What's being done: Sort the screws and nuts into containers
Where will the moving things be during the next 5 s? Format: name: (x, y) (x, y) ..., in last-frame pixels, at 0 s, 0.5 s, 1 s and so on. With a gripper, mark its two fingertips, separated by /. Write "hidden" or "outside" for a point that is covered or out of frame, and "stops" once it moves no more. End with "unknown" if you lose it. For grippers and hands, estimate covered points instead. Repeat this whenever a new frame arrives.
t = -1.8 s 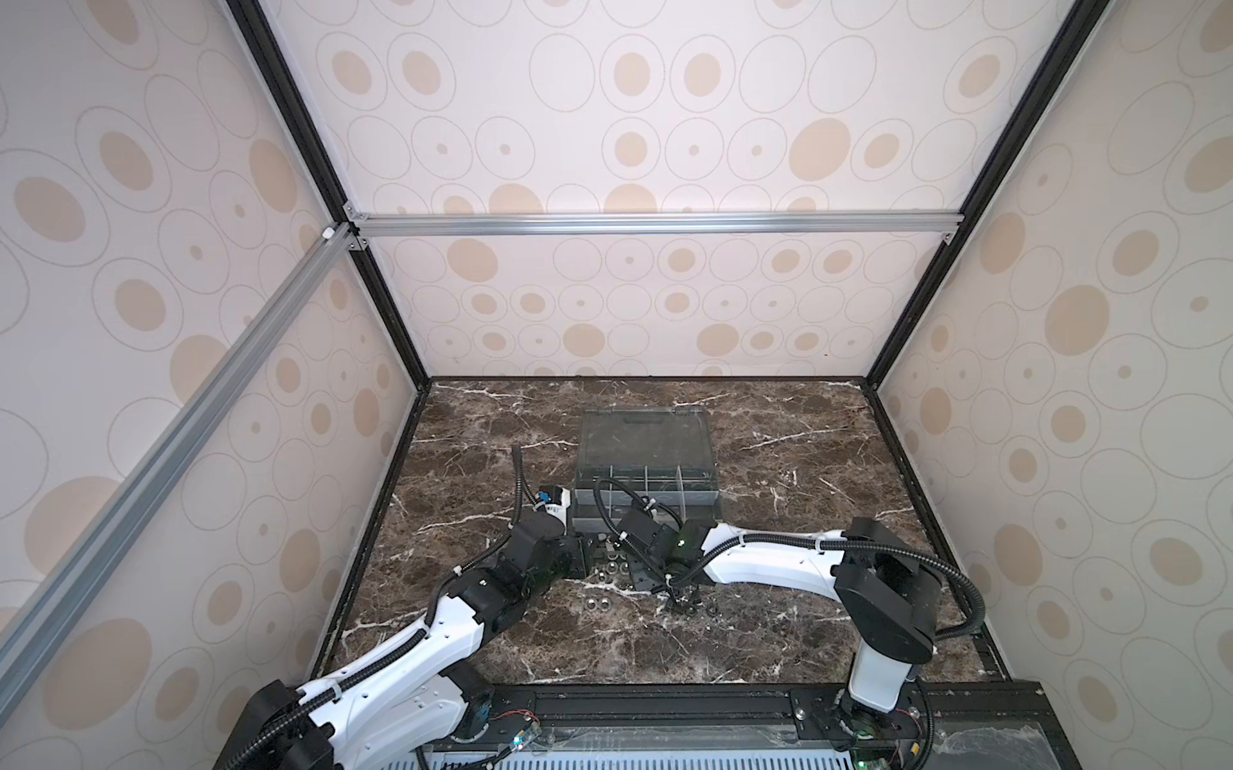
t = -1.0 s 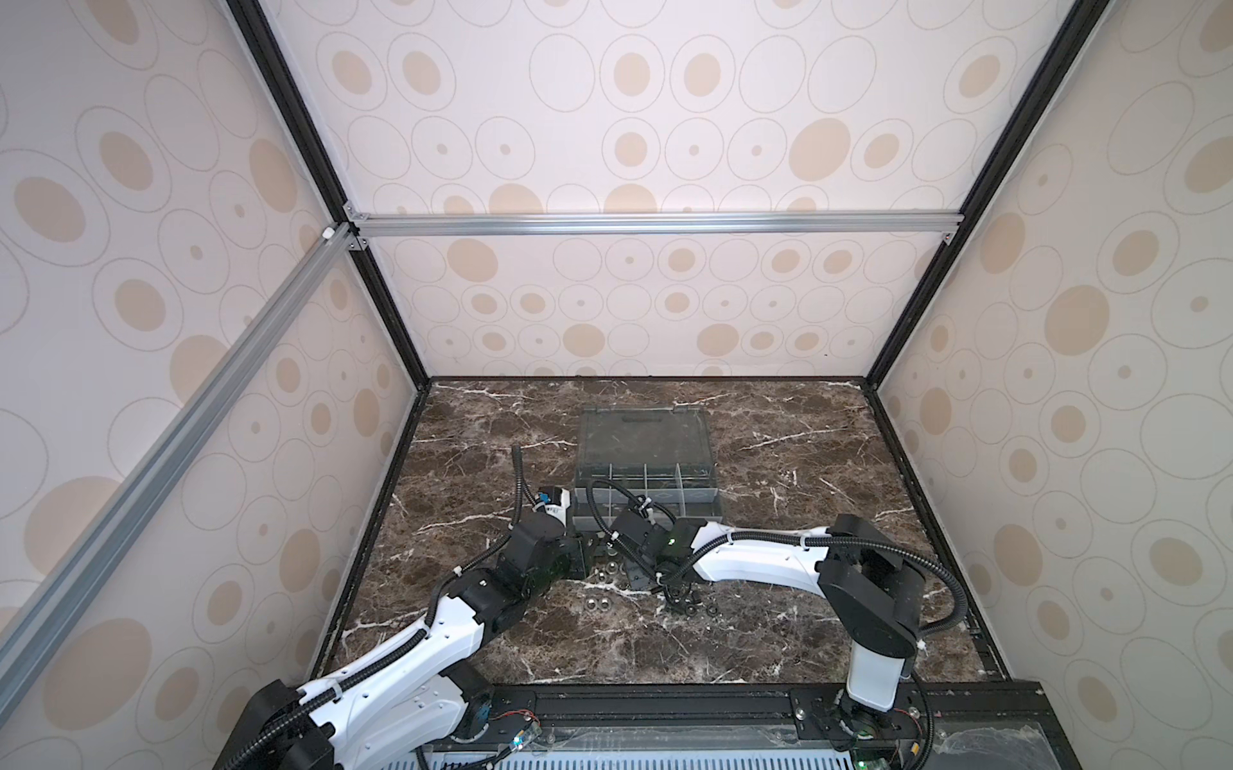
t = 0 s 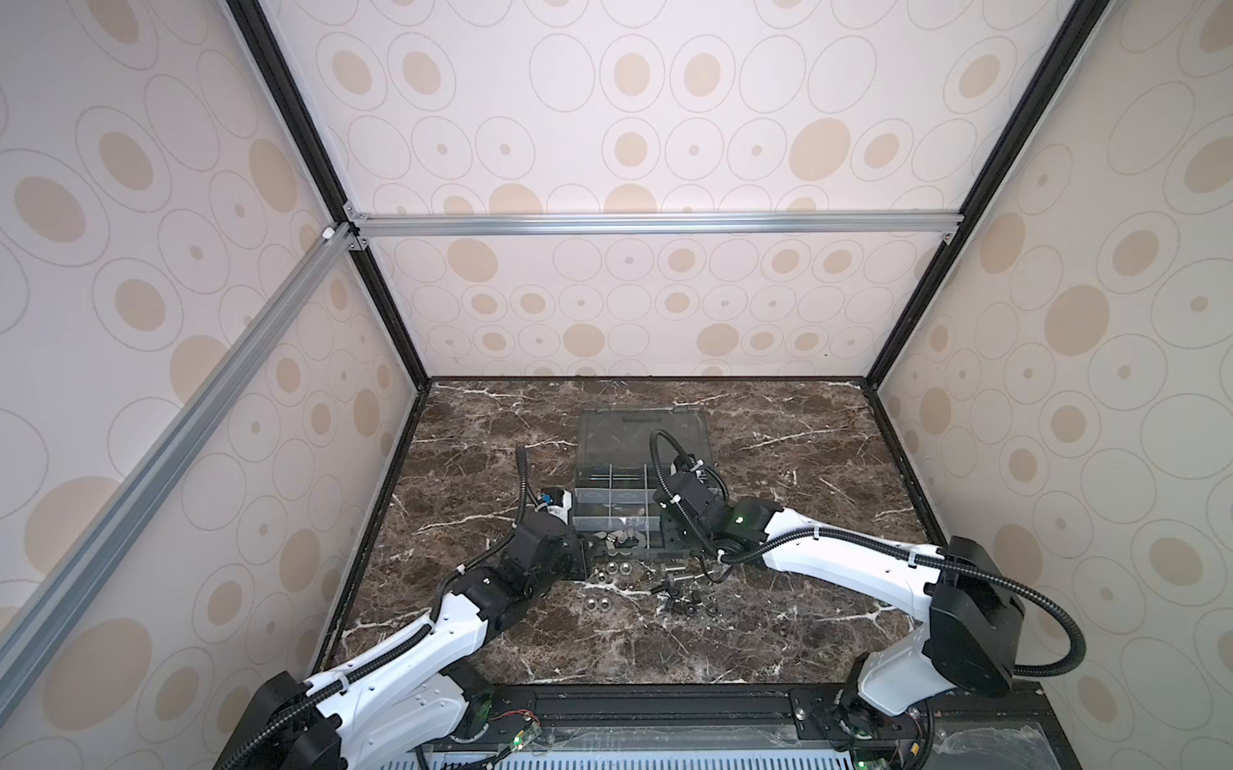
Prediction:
right gripper: (669, 541)/(672, 537) (665, 546)/(669, 542) (666, 552)/(674, 546) (663, 567)/(671, 561) (653, 590)/(661, 583) (650, 598)/(657, 590) (648, 600)/(656, 592) (645, 602)/(652, 594) (644, 603)/(650, 596) (644, 602)/(647, 598) (648, 594)/(652, 590)

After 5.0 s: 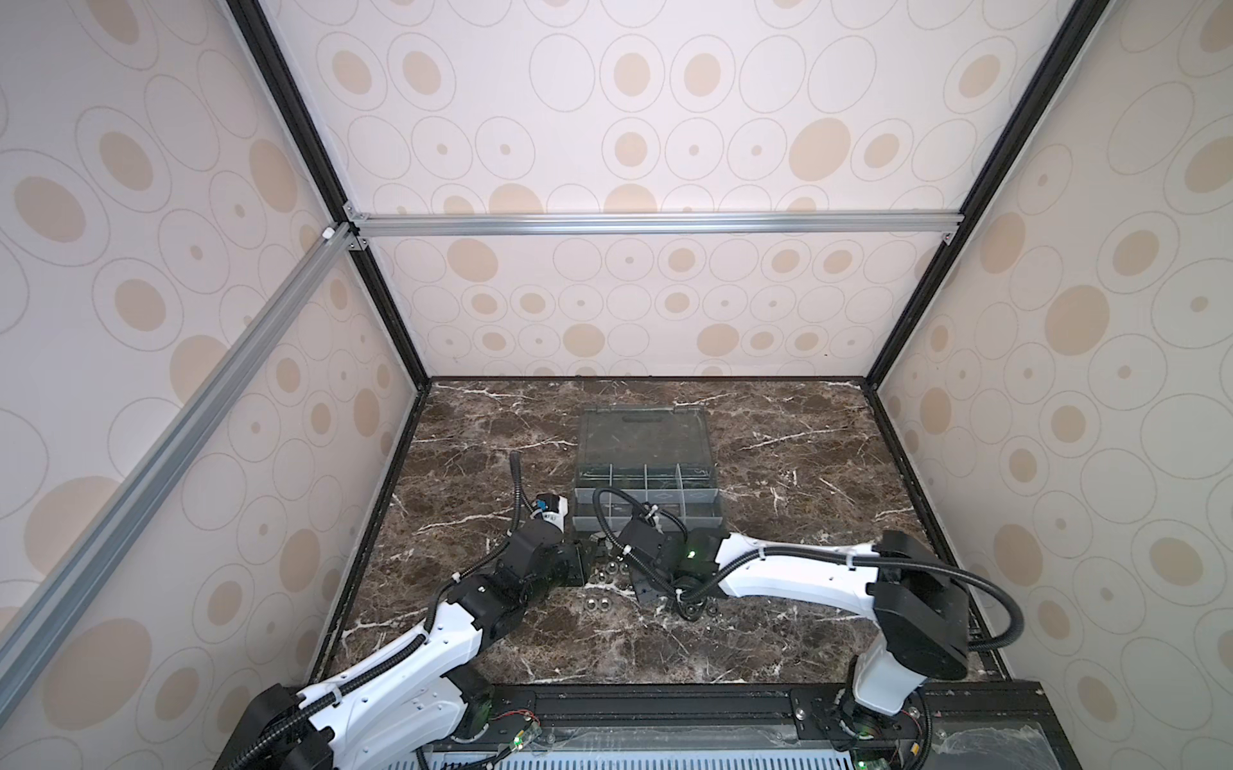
left gripper: (580, 564)/(588, 570) (591, 566)/(599, 572) (633, 585)/(637, 595) (655, 594)/(657, 605) (674, 600)/(674, 612) stops
right gripper: (645, 597)/(649, 593) (682, 549)/(686, 545) (685, 552)/(689, 548) (696, 560)/(701, 553) (706, 566)/(711, 559) (707, 568)/(713, 561) (709, 570)/(715, 562) (711, 570)/(716, 562) (714, 570)/(720, 562) stops

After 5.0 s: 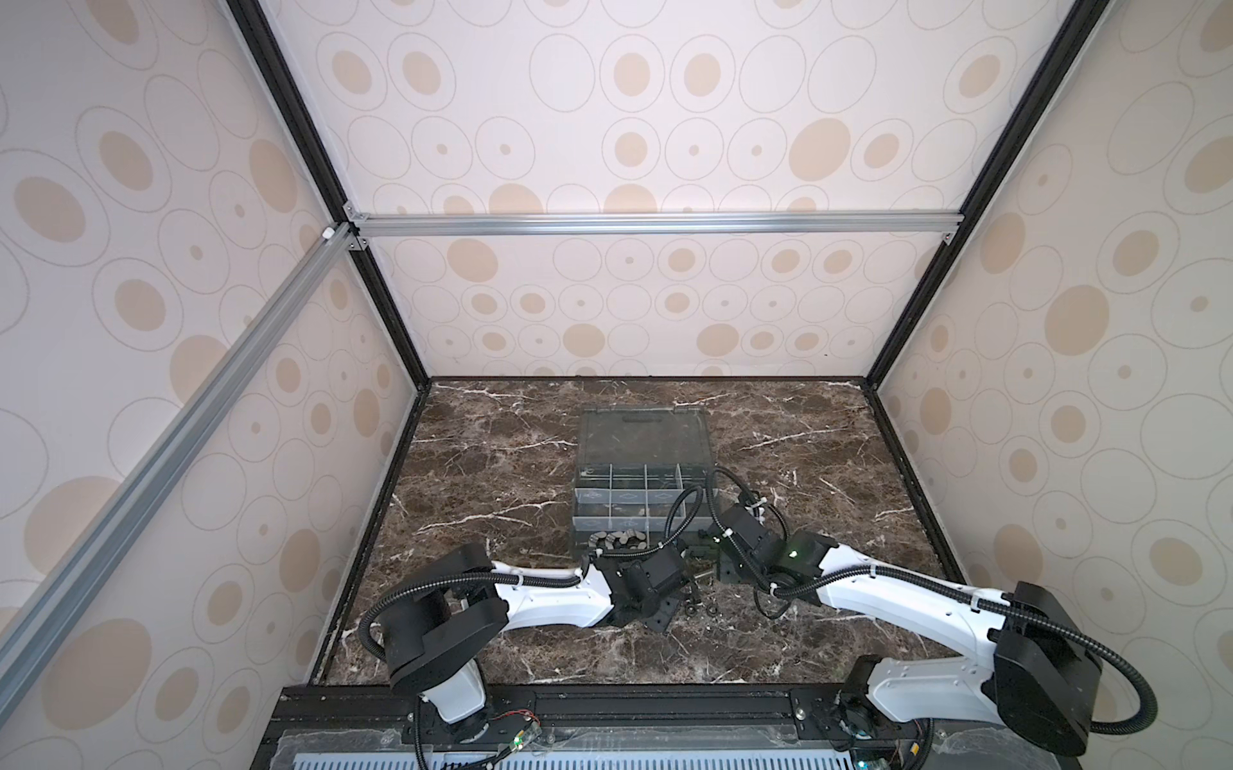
left gripper: (680, 599)/(680, 608) (684, 599)/(684, 608) (688, 599)/(688, 606) (685, 601)/(685, 607) (682, 603)/(682, 608) (683, 597)/(683, 601) (681, 550)/(681, 554) (680, 537)/(680, 542) (673, 538)/(674, 545) (658, 541)/(662, 549) (641, 546)/(647, 554)

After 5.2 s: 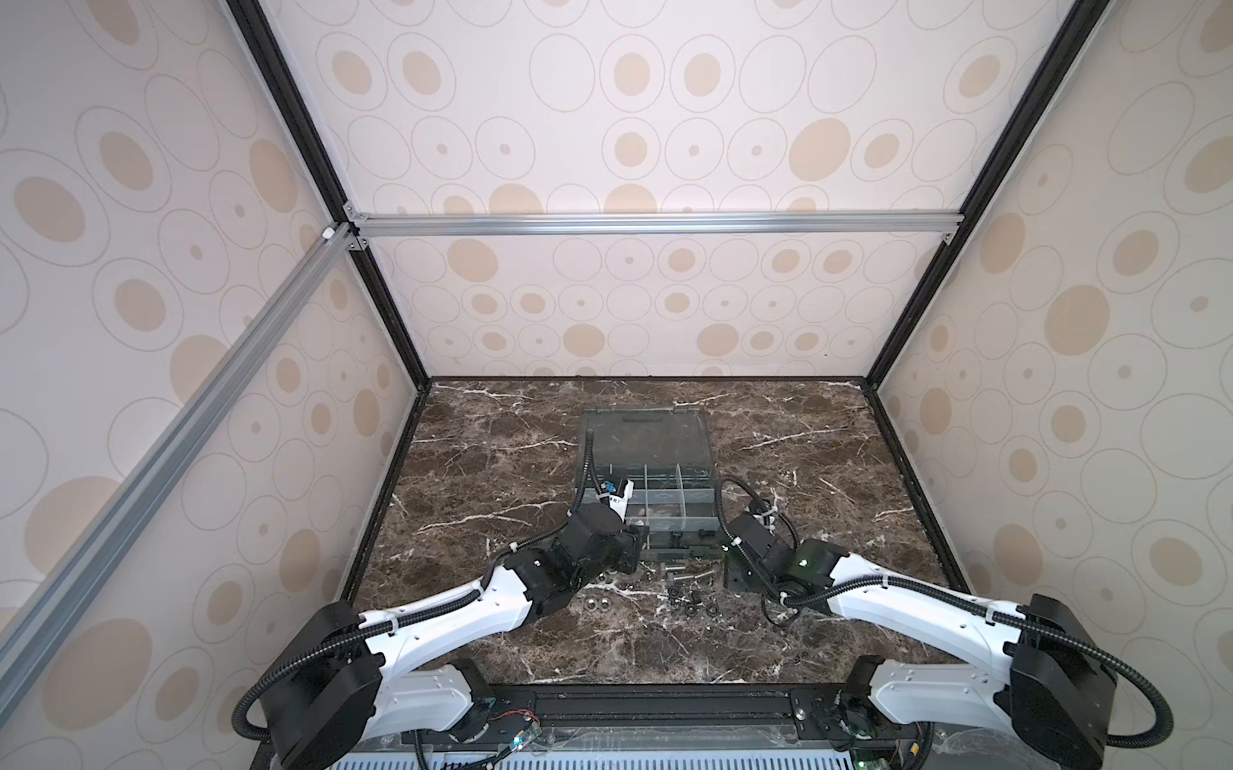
left gripper: (634, 549)/(640, 556) (630, 551)/(636, 558) (628, 552)/(634, 560) (625, 554)/(631, 562) (622, 555)/(628, 563) (620, 557)/(625, 564) (616, 558)/(622, 566) stops
right gripper: (726, 579)/(732, 572) (721, 579)/(726, 572) (717, 581)/(722, 574) (698, 589)/(704, 581) (687, 596)/(693, 588) (680, 601)/(686, 594) (680, 601)/(684, 597) (684, 578)/(688, 575) (691, 526)/(695, 522) (694, 518)/(699, 514) (703, 514)/(711, 508)

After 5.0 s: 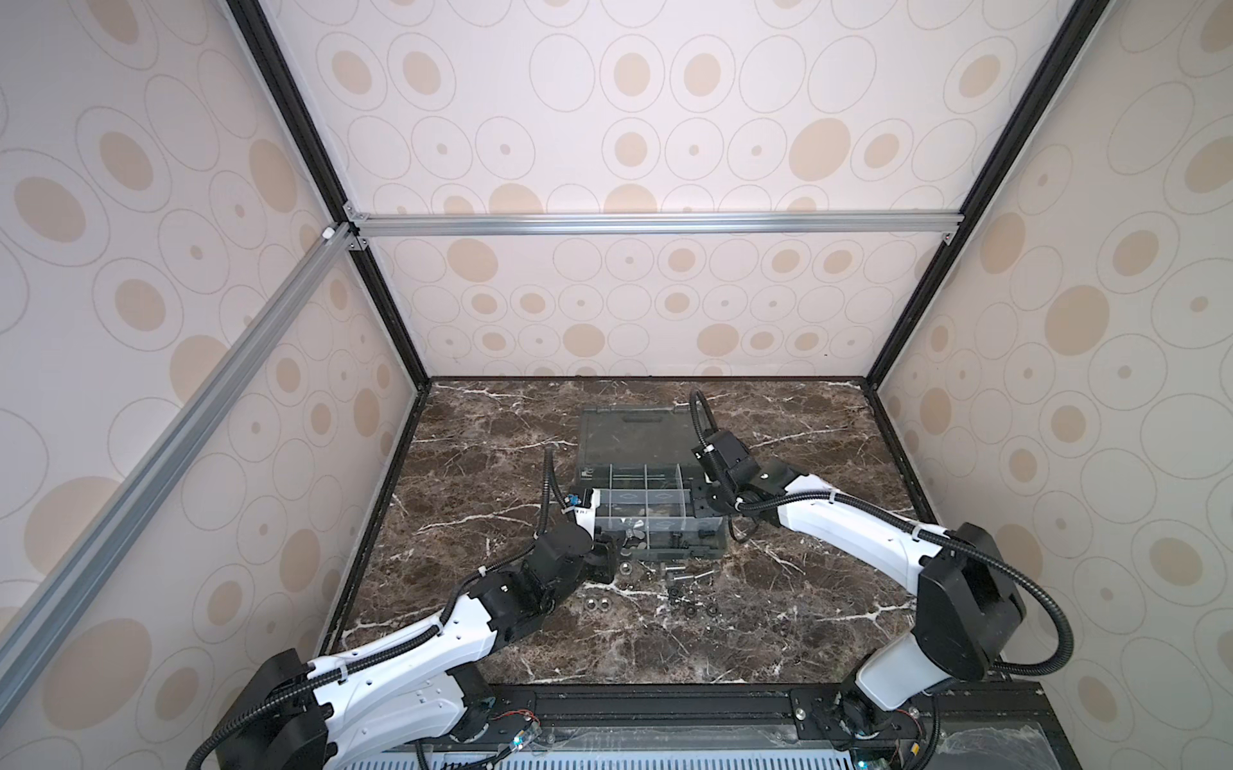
right gripper: (703, 514)/(711, 508) (724, 549)/(732, 542) (726, 589)/(734, 581) (716, 604)/(724, 596) (704, 609)/(712, 601) (701, 611)/(708, 603) (697, 613)/(704, 605) (695, 614)/(702, 607) (694, 612)/(697, 608) (693, 588)/(697, 584) (692, 537)/(696, 533)

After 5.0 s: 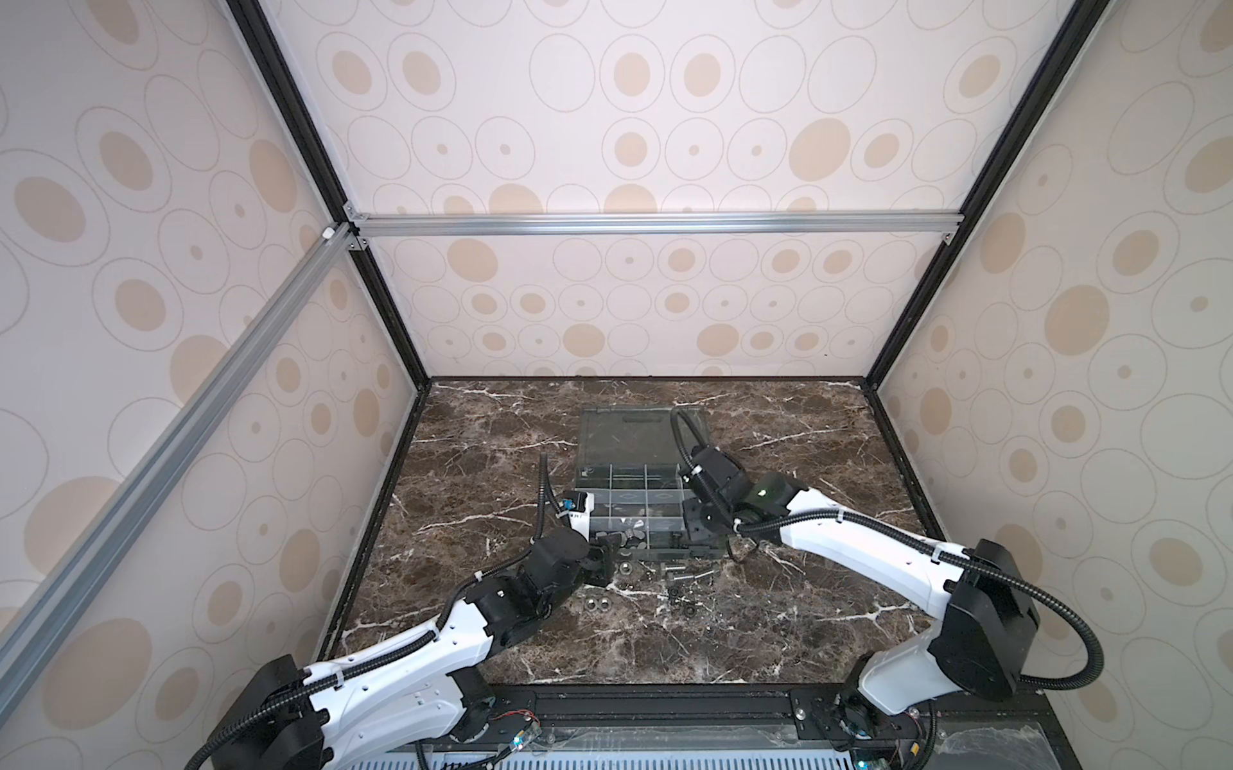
right gripper: (692, 537)/(696, 533) (687, 521)/(691, 517) (687, 519)/(695, 514) (701, 528)/(709, 522) (705, 571)/(713, 564) (695, 589)/(703, 582) (686, 610)/(694, 602) (682, 618)/(688, 612) (683, 602)/(687, 598) (687, 556)/(691, 553) (692, 520)/(696, 516)

